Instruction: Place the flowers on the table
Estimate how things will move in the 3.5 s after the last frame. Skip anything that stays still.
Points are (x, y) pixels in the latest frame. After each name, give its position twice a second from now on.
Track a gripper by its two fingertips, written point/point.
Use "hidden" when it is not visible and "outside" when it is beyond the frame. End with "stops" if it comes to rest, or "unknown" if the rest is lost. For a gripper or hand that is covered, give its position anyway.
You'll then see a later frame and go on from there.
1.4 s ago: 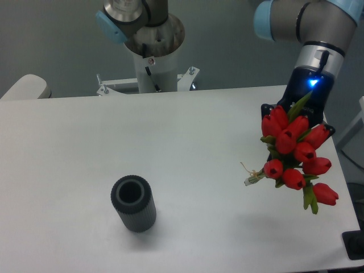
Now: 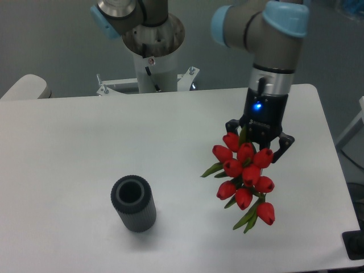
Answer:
red tulip bouquet: (244, 176) (234, 177) (225, 169) (214, 169) (206, 173) (204, 175) stops
gripper: (257, 175)/(240, 169) (251, 173)/(237, 168) (239, 162)/(227, 156) (224, 163)/(214, 157) (217, 170)/(207, 163) (231, 181)/(206, 166) (246, 221)/(215, 203) (273, 226)/(244, 202)

